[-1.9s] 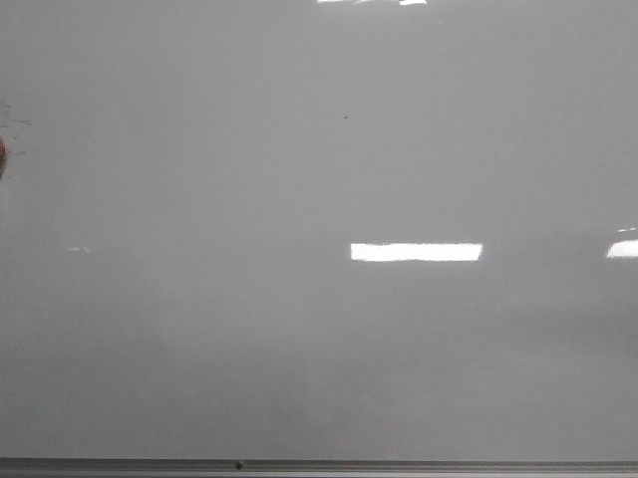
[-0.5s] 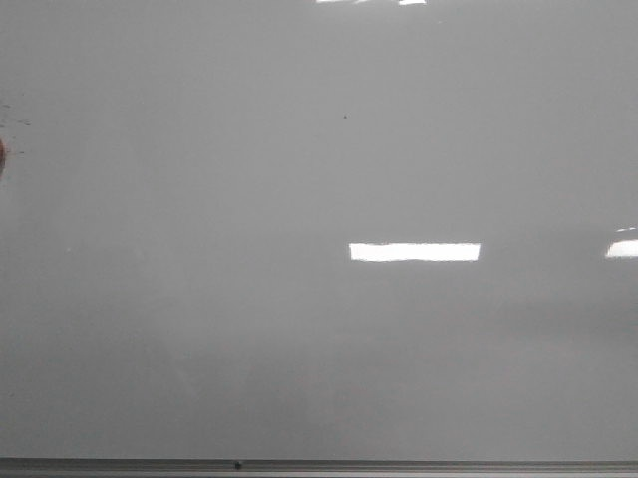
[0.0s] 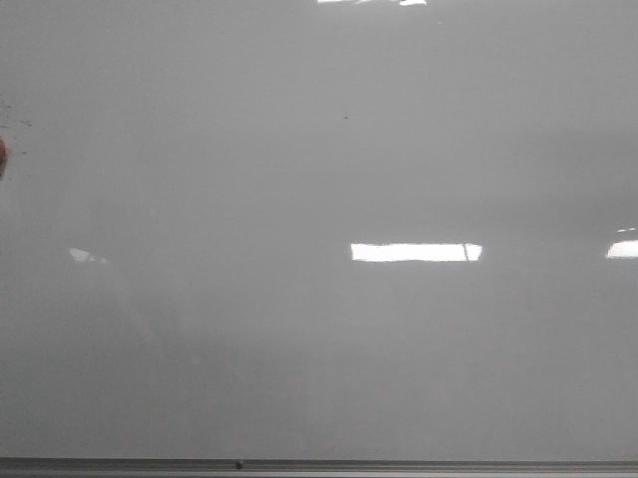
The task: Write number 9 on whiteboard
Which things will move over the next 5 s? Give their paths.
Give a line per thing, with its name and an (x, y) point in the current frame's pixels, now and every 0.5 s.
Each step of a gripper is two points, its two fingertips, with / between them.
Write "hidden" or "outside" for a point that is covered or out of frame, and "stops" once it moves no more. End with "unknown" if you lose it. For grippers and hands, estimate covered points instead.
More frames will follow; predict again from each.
black whiteboard marker with red magnet: (2, 157) (2, 157) (2, 157) hidden hidden hidden (78, 62) (183, 72) (297, 80) (307, 60) (316, 54)
left gripper: outside outside outside (41, 174)/(22, 171) (53, 159)/(32, 159) (74, 134)/(47, 140) (94, 109)/(63, 121) (180, 149)/(147, 147) (269, 195)/(236, 177) (285, 173)/(253, 158) (290, 160)/(257, 145)
right gripper: outside outside outside outside outside outside outside outside outside (420, 29)/(389, 7) (410, 50)/(369, 21)

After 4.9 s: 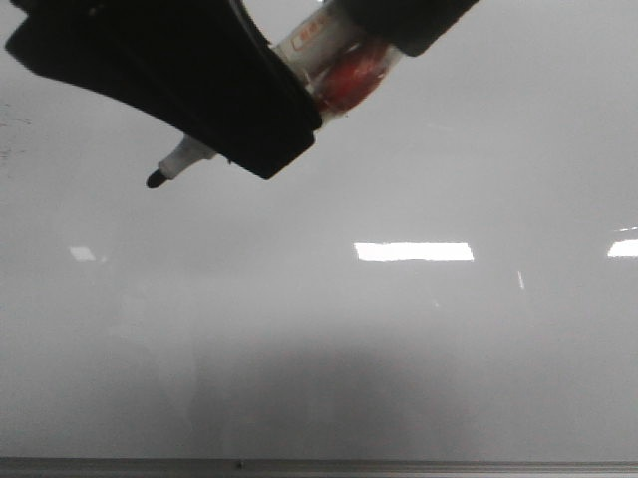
black whiteboard marker with red magnet: (306, 53) (353, 60) (399, 66) (420, 74) (350, 87) (420, 94) (436, 161) (385, 90) (286, 87) (199, 85) (143, 60)
left gripper: (290, 160)/(257, 145) outside outside outside outside outside outside outside (104, 119)/(128, 55) (116, 135)/(120, 87) (126, 148)/(101, 127)
right gripper: (407, 48)/(364, 18) (420, 59)/(390, 31) (434, 69)/(416, 44) (429, 80)/(421, 57) (356, 94)/(347, 70) (427, 102)/(417, 78) (445, 169)/(434, 146) (420, 100)/(397, 65) (361, 97)/(311, 43) (301, 96)/(238, 36) (265, 76)/(204, 20)

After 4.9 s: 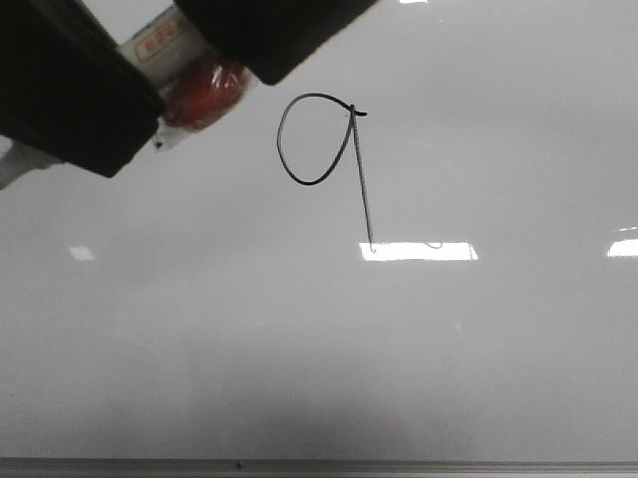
black whiteboard marker with red magnet: (152, 62) (111, 51) (75, 42) hidden (13, 161) (11, 161) (10, 161) (12, 161) (13, 161) stops
left gripper: (133, 154)/(110, 129) (100, 126)/(70, 120) (70, 100)/(35, 112) outside (61, 164)/(30, 191) (62, 163)/(39, 190) (64, 162)/(47, 189) outside outside outside outside

